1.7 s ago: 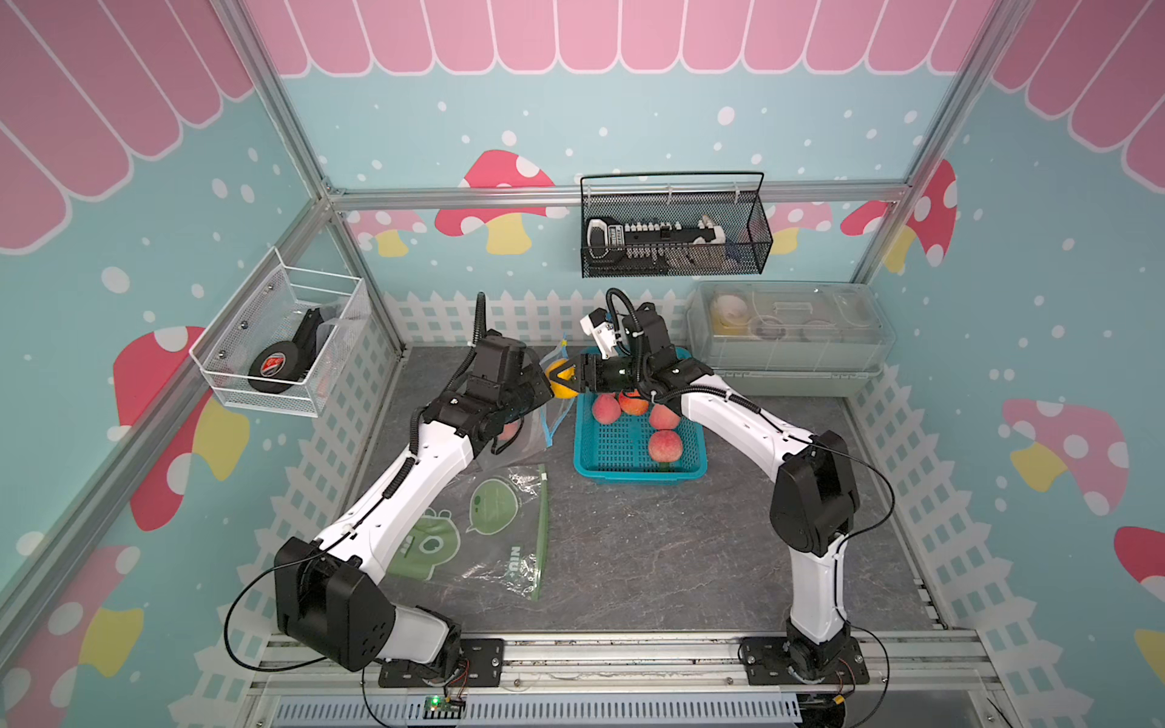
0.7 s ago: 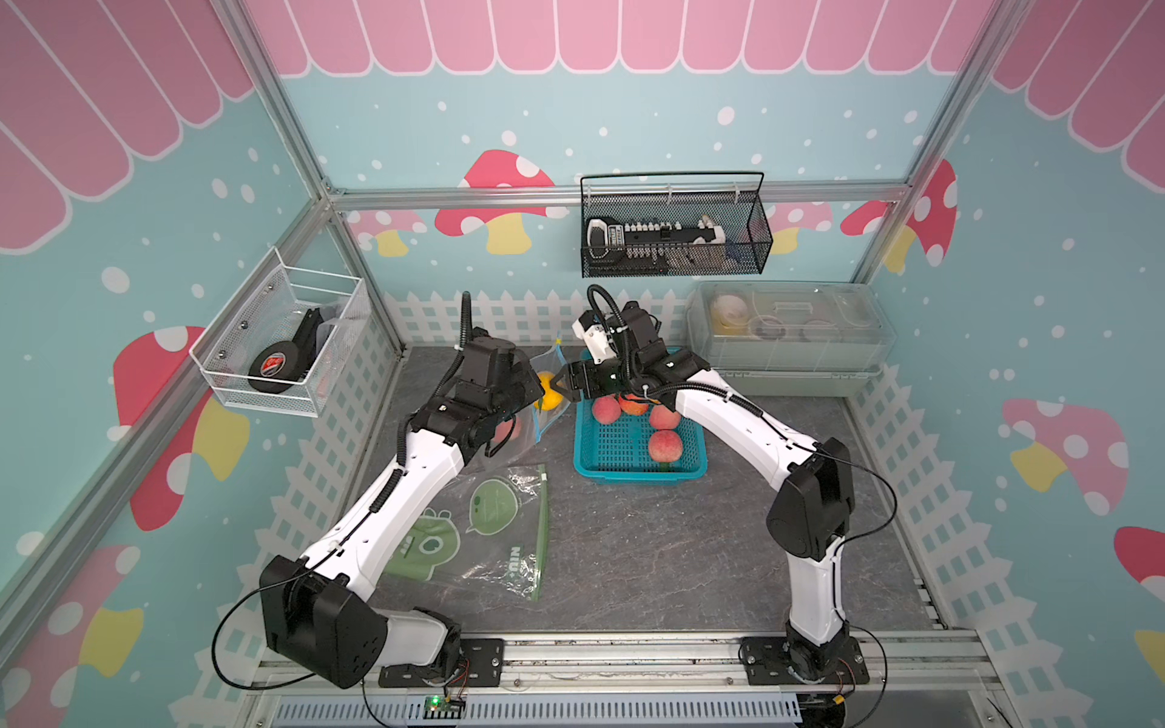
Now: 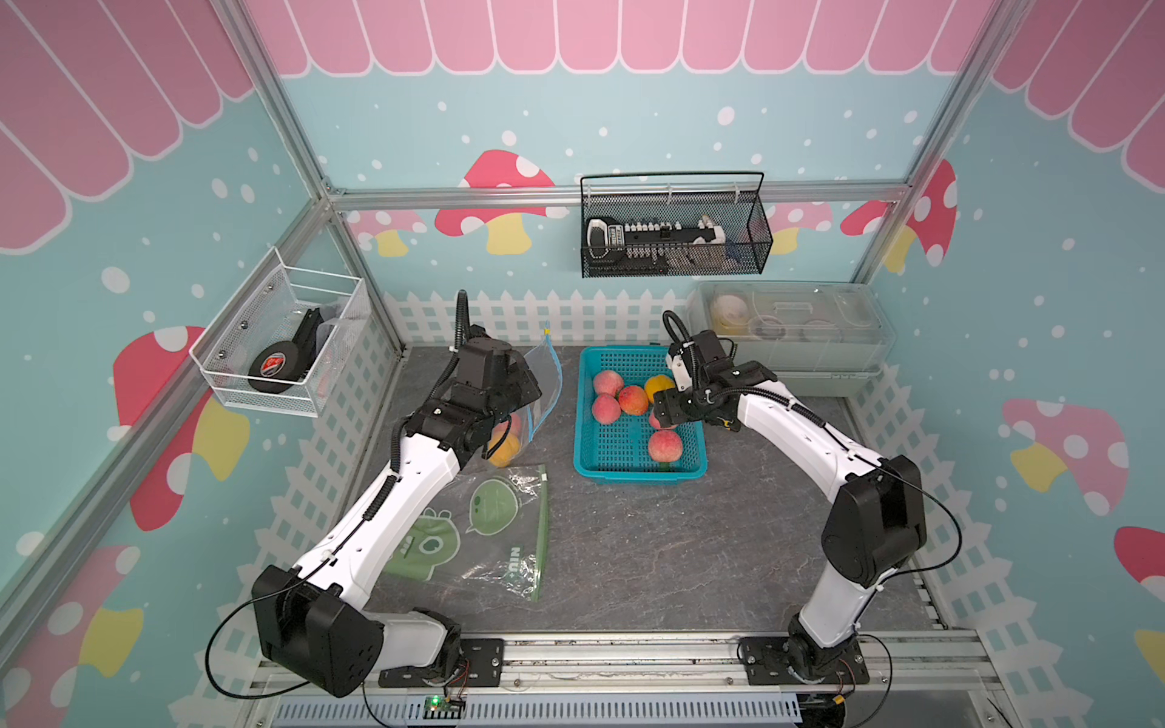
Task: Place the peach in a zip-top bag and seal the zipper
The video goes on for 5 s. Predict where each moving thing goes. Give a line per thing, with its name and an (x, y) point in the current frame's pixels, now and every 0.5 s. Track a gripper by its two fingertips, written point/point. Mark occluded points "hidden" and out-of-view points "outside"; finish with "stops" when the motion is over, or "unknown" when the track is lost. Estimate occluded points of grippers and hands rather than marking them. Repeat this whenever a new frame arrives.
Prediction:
pink peach: (664, 446) (667, 446) (668, 446) (664, 444) (643, 395) (603, 386) (562, 377) (530, 431) (526, 420) stops
robot's right gripper: (657, 413)/(692, 406) (658, 436)/(690, 427) (652, 450)/(682, 440) (652, 445)/(677, 437) (639, 395)/(663, 395) (581, 365)/(596, 367) (562, 376)/(580, 377) (546, 387)/(575, 382) (606, 380)/(640, 376) (599, 411)/(629, 409) (592, 412)/(619, 411)

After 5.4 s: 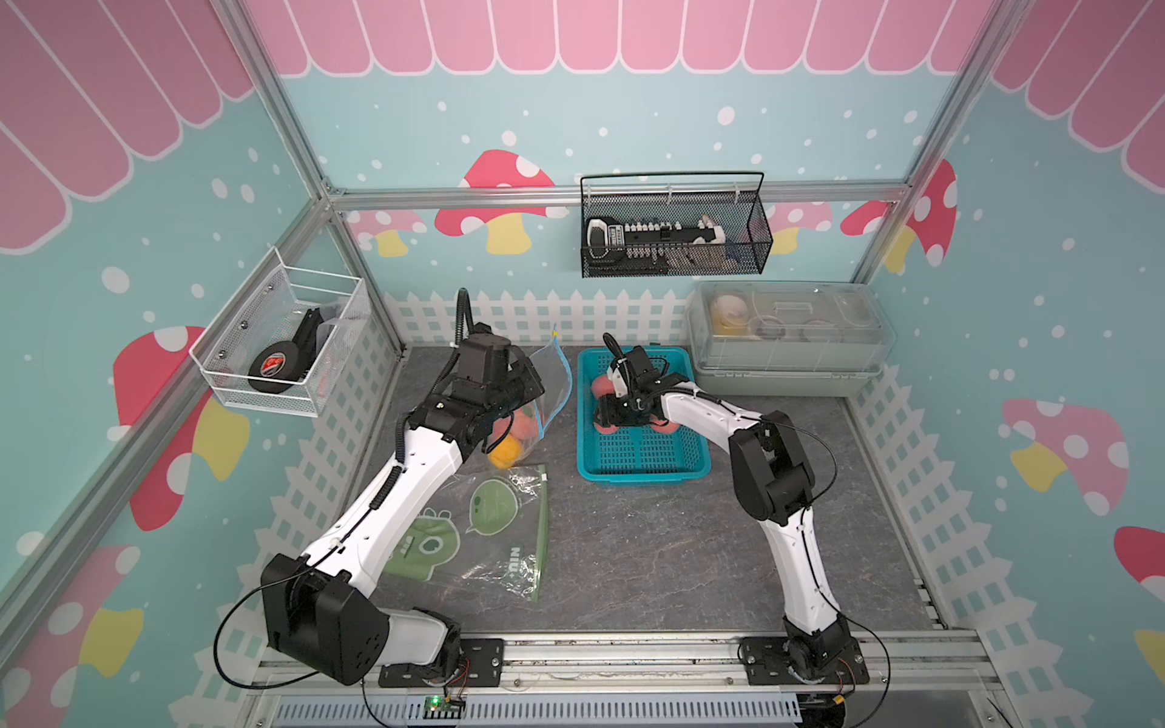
clear bag with blue zipper: (526, 404) (526, 404) (528, 404) (527, 405) (522, 400) (518, 382) (548, 440) (551, 468) stops
yellow peach: (504, 451) (504, 451) (504, 451) (504, 451) (502, 450) (498, 440) (535, 509) (543, 535) stops
pink peach: (521, 426) (521, 426) (521, 426) (523, 428) (518, 437) (514, 431) (548, 494) (553, 521) stops
pink peach: (606, 420) (608, 359) (565, 369) (547, 388) (520, 415) (517, 398) (556, 463) (565, 491) stops
pink peach: (501, 430) (501, 430) (501, 430) (500, 430) (499, 428) (500, 419) (536, 482) (546, 506) stops
robot's left gripper: (534, 375)/(534, 375) (534, 375)/(534, 375) (536, 376)/(536, 375) (534, 376)/(534, 376) (521, 368)/(521, 368) (495, 342)/(495, 342) (532, 407)/(533, 407) (532, 444)/(532, 444) stops
robot's right gripper: (596, 417)/(616, 417) (599, 360)/(616, 360) (556, 365)/(569, 363) (541, 382)/(565, 377) (550, 375)/(578, 364) (612, 384)/(642, 370) (641, 415)/(667, 388) (613, 436)/(626, 405) (587, 410)/(588, 377) (577, 422)/(573, 391) (576, 413)/(575, 410)

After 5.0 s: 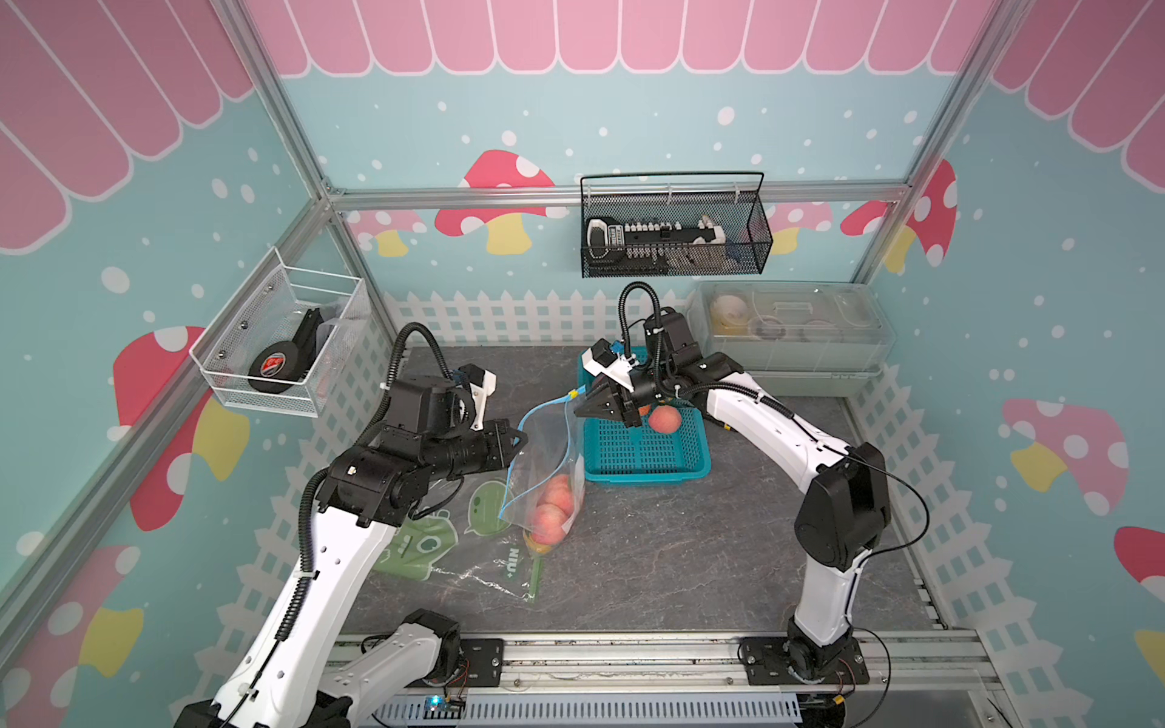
clear bag with blue zipper: (544, 470) (544, 473) (552, 491) (555, 499) (555, 498) (554, 496) (552, 495) (550, 488) (541, 473) (544, 449) (557, 424)
yellow peach: (539, 537) (537, 524) (550, 532) (553, 535) (553, 534) (553, 533) (553, 531) (553, 529) (540, 521) (535, 506) (533, 485)
pink peach: (548, 522) (540, 519) (554, 529) (557, 533) (556, 532) (556, 531) (557, 530) (557, 525) (542, 515) (537, 496) (538, 471)
pink peach: (559, 491) (562, 490) (572, 496) (575, 499) (575, 498) (575, 495) (573, 493) (572, 489) (563, 482) (561, 465) (563, 444)
pink peach: (542, 506) (544, 501) (557, 507) (561, 510) (561, 508) (559, 502) (555, 498) (555, 500) (545, 495) (542, 479) (544, 460)
robot's left gripper: (526, 439)/(526, 439) (511, 402)/(532, 401) (560, 400)/(585, 410) (584, 407)/(599, 415) (589, 416)/(596, 420) (592, 419)/(593, 420) (590, 418)/(591, 418) (576, 414)/(577, 415) (563, 411)/(564, 412) (550, 415)/(552, 416) (541, 418)/(543, 419)
robot's right gripper: (575, 413)/(575, 410) (592, 408)/(592, 407) (591, 432)/(591, 431) (589, 428)/(589, 427) (588, 428)/(589, 427) (585, 428)/(589, 421) (584, 421)/(584, 420) (582, 410)/(582, 410) (582, 394)/(583, 394) (593, 373)/(594, 372) (608, 351)/(608, 351)

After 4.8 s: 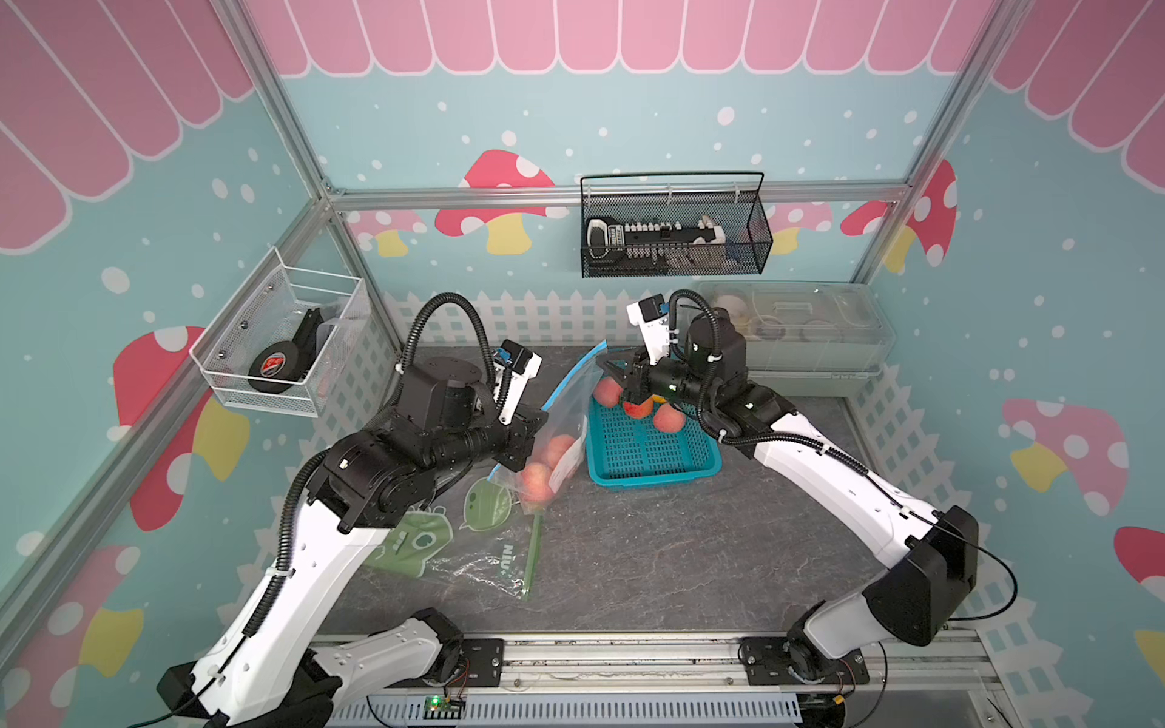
clear bag with blue zipper: (548, 433) (568, 414) (574, 412) (574, 415) (569, 422) (546, 418) (527, 408) (542, 389) (524, 389) (509, 389) (501, 390)
yellow peach: (533, 497) (534, 471) (541, 460) (562, 451) (560, 453) (547, 448) (537, 439) (548, 422) (543, 420) (536, 417) (526, 411)
pink peach: (535, 482) (541, 458) (550, 450) (569, 453) (562, 455) (546, 445) (536, 431) (557, 409) (555, 403) (552, 398) (544, 392)
pink peach: (561, 453) (566, 433) (570, 424) (577, 420) (571, 425) (543, 420) (521, 409) (539, 388) (531, 392) (522, 393) (513, 386)
pink peach: (542, 468) (547, 450) (552, 440) (558, 433) (556, 438) (532, 431) (512, 421) (526, 408) (517, 413) (507, 415) (498, 411)
robot's left gripper: (543, 416)/(546, 417) (537, 422)/(540, 423) (525, 421)/(542, 430) (551, 391)/(592, 409) (575, 401)/(601, 409) (574, 401)/(574, 401) (509, 353)/(510, 353) (546, 330)/(547, 330) (482, 362)/(483, 362) (440, 359)/(440, 359) (424, 357)/(446, 360)
robot's right gripper: (599, 358)/(600, 357) (623, 342)/(624, 342) (629, 338)/(630, 338) (606, 352)/(607, 352) (593, 357)/(594, 357) (586, 357)/(601, 353) (608, 360)/(639, 347) (623, 379)/(655, 364) (627, 379)/(659, 364) (622, 385)/(654, 370) (622, 387)/(654, 373)

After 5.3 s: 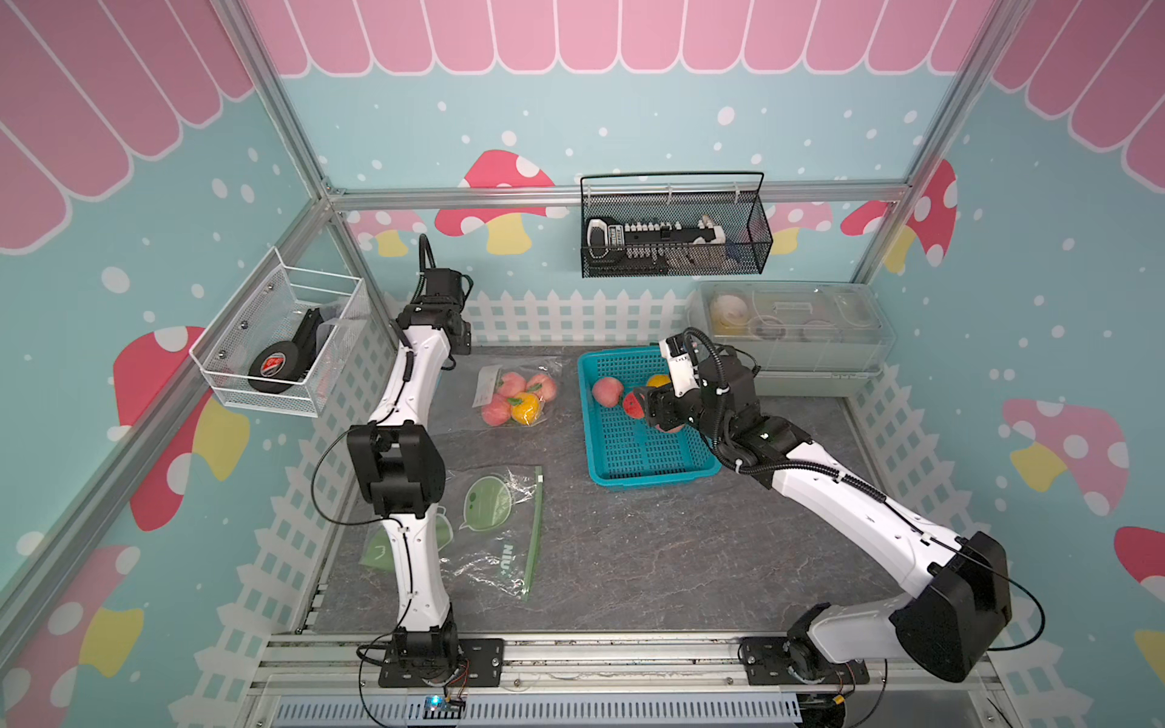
green printed zip bag: (459, 528) (459, 528) (459, 528) (459, 528) (459, 528) (458, 528) (456, 528) (455, 528) (454, 527) (451, 522) (465, 505)
robot's left gripper: (410, 338)/(452, 341) (450, 401)/(498, 398) (492, 472)/(536, 468) (527, 506)/(556, 511) (528, 522)/(548, 527) (526, 528)/(539, 532) (530, 532)/(531, 532) (518, 531)/(531, 534) (513, 533)/(523, 535) (516, 536)/(516, 536) (531, 492)/(532, 492)
robot's right gripper: (635, 389)/(668, 377) (683, 411)/(718, 401) (691, 437)/(726, 427) (690, 450)/(724, 440) (691, 452)/(725, 442) (688, 454)/(722, 445) (685, 456)/(719, 446) (683, 458)/(716, 448) (681, 458)/(714, 449) (679, 459)/(712, 450) (649, 463)/(676, 451)

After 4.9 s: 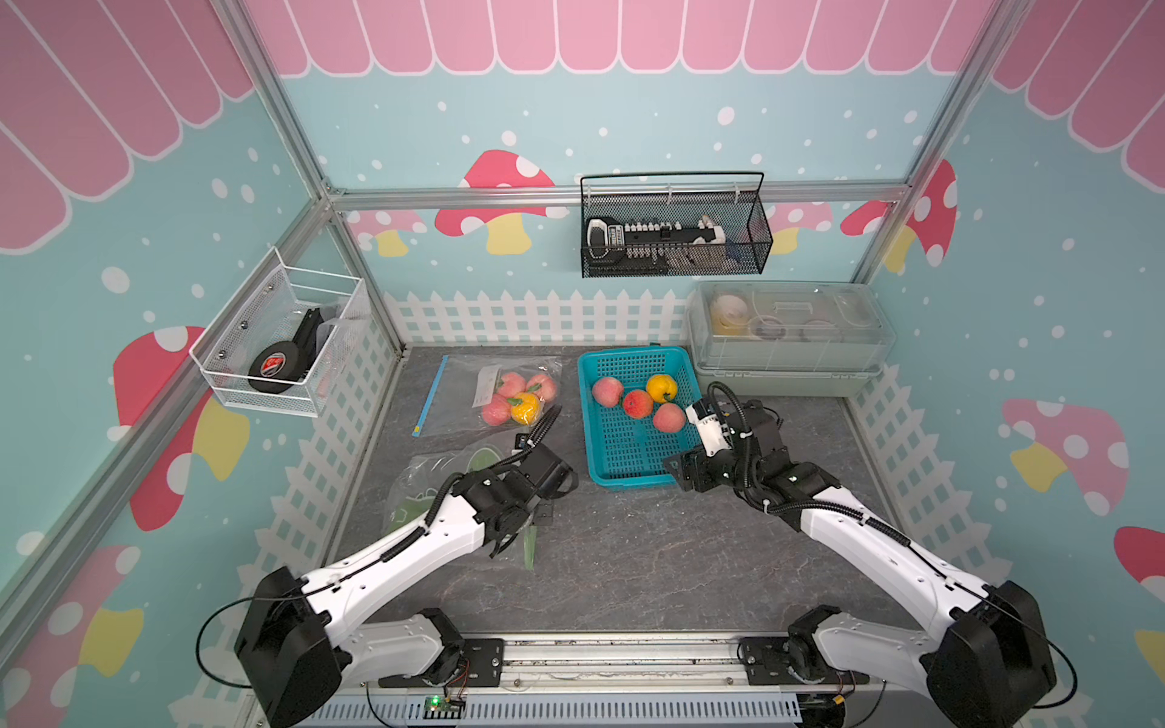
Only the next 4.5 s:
green printed zip bag: (462, 508) (478, 494) (490, 486) (510, 477) (519, 453) (524, 457) stops
robot's left gripper: (529, 500)/(529, 500) (538, 484)/(538, 484) (541, 479)/(542, 479) (544, 466)/(545, 466) (504, 441)/(505, 441) (531, 447)/(531, 446) (517, 431)/(518, 431) (518, 434)/(518, 434) (529, 438)/(530, 438) (532, 437)/(532, 437)
robot's right gripper: (664, 462)/(693, 451) (576, 466)/(595, 448) (547, 463)/(563, 449) (543, 464)/(559, 452) (576, 442)/(594, 433) (549, 444)/(571, 431) (576, 428)/(600, 416) (563, 434)/(592, 419) (580, 417)/(609, 400) (638, 405)/(668, 396)

